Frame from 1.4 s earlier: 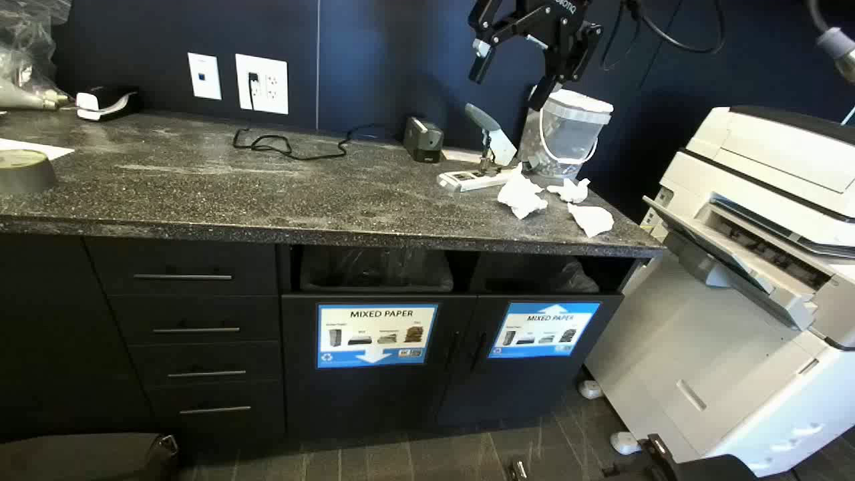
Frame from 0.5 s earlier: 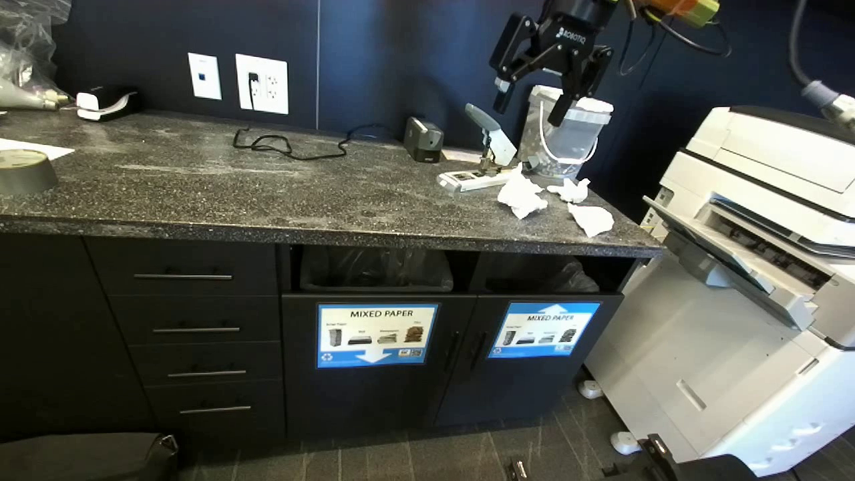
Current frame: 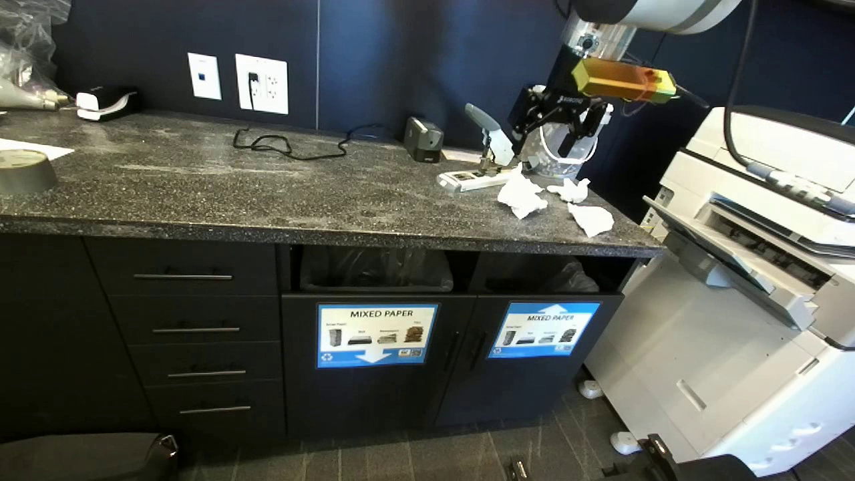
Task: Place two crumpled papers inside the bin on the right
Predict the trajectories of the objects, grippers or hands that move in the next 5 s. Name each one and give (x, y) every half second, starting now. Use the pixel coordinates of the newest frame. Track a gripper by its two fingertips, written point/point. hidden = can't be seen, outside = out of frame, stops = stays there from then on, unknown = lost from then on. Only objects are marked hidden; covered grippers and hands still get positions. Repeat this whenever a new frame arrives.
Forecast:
crumpled white paper: (522, 195) (522, 195) (522, 195) (522, 195) (522, 196) (522, 197) (522, 198) (519, 200) (518, 207) (521, 230) (522, 267)
gripper: (561, 154)/(519, 151) (570, 165)/(531, 163) (557, 178)/(521, 174) (544, 191)/(510, 187) (542, 198)/(510, 195) (538, 205)/(507, 203) (528, 206)/(514, 205) (523, 208)/(517, 208) (522, 217)/(516, 217) (526, 236)/(520, 236) (526, 293)/(519, 293)

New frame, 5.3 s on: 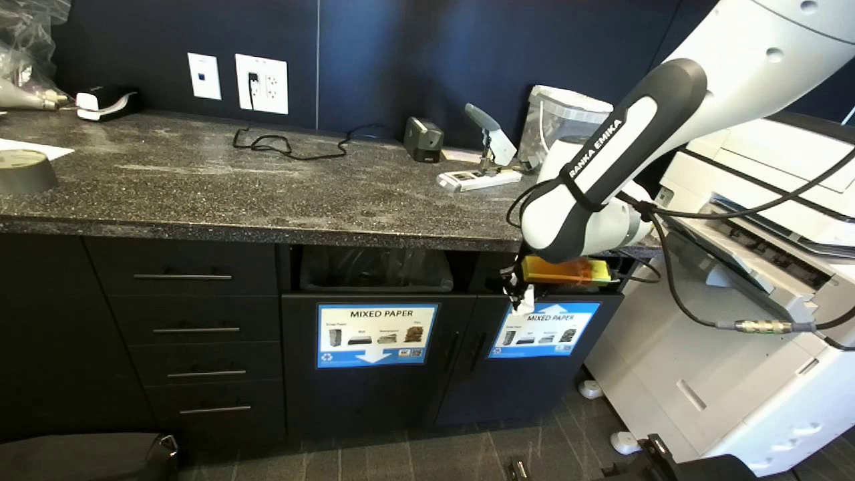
crumpled white paper: (521, 294) (524, 290) (526, 286) (530, 287) (528, 283) (524, 282) (524, 282) (525, 282) (529, 277) stops
gripper: (523, 307)/(516, 306) (524, 296)/(518, 296) (522, 304)/(516, 304) (527, 312)/(521, 311) (522, 305)/(516, 304) (518, 297)/(512, 297) (516, 298)/(511, 297) (517, 297)/(512, 296) (521, 288)/(516, 287) (525, 268)/(521, 267) (527, 272)/(511, 269)

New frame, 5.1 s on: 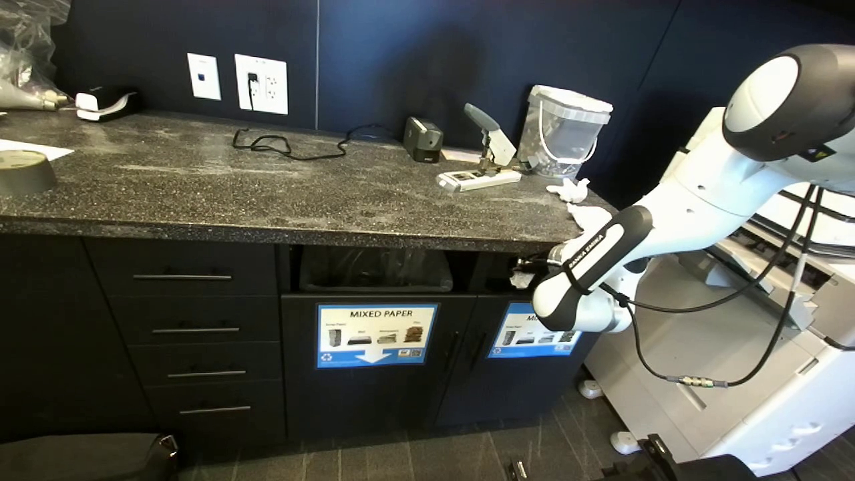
gripper: (529, 273)/(509, 268) (531, 273)/(502, 271) (526, 266)/(497, 270) (527, 274)/(498, 282) (552, 266)/(523, 276) (600, 231)/(567, 240) (625, 191)/(588, 199) (631, 198)/(592, 202) (625, 212)/(587, 209) (619, 223)/(584, 213) (611, 222)/(580, 212)

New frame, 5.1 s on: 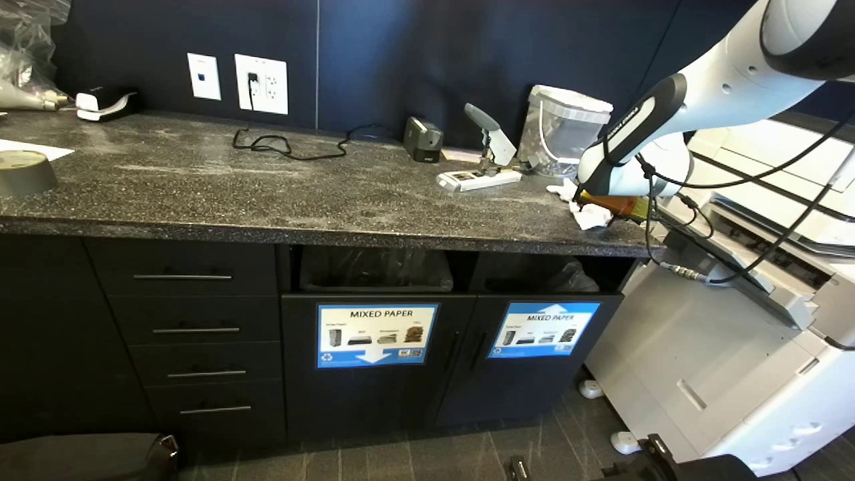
crumpled white paper: (590, 215) (585, 214) (579, 213) (566, 215) (554, 222) (545, 233) (540, 255) (542, 299) (548, 301) (545, 289) (544, 281)
gripper: (609, 223)/(581, 213) (594, 220)/(584, 217) (587, 219)/(583, 218) (570, 220)/(567, 220) (558, 228)/(555, 227) (548, 239)/(545, 238) (543, 255)/(540, 254) (543, 303)/(539, 303) (549, 303)/(546, 303) (546, 294)/(543, 294) (542, 291)/(540, 291)

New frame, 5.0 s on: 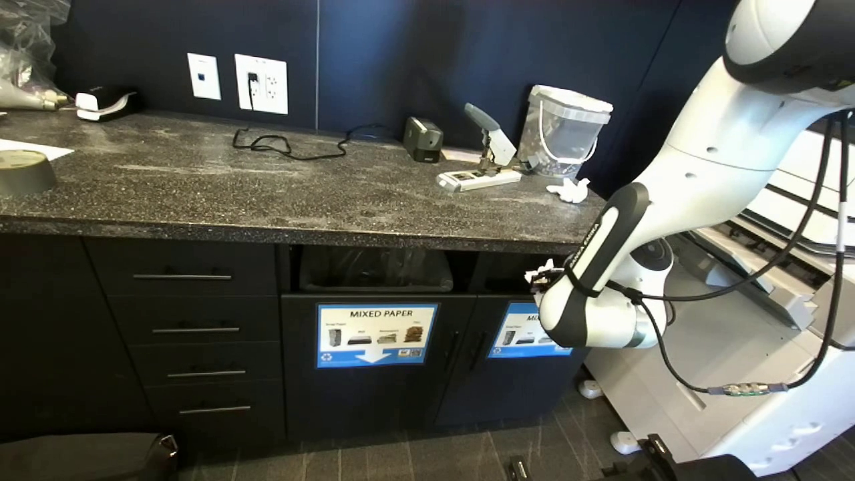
crumpled white paper: (544, 281) (537, 279) (532, 275) (528, 274) (518, 273) hidden hidden hidden hidden hidden hidden
gripper: (542, 291)/(540, 291) (533, 288)/(530, 288) (530, 280)/(527, 279) (525, 278)/(523, 278) (527, 278)/(511, 277) (529, 274)/(500, 273) (528, 272)/(499, 273) (537, 266)/(507, 270) (557, 273)/(527, 282) (577, 262)/(548, 274) (598, 223)/(568, 232)

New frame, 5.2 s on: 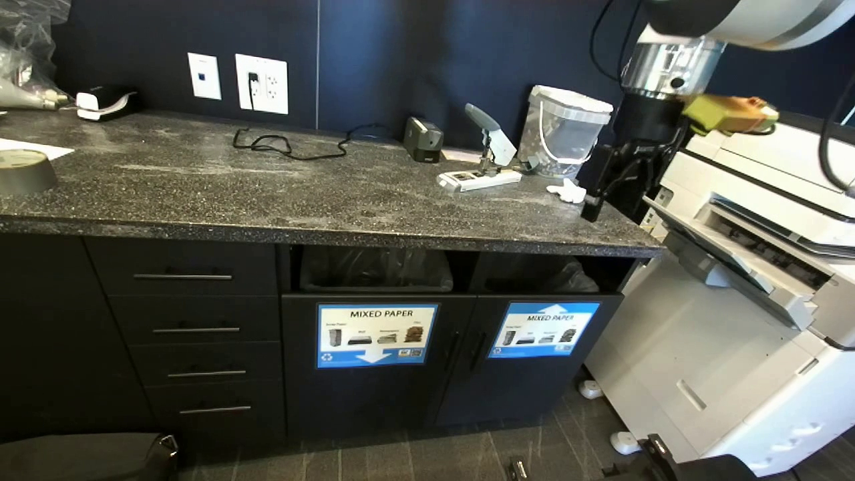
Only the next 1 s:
gripper: (625, 211)/(590, 219) (708, 205)/(641, 211) (766, 232)/(680, 234)

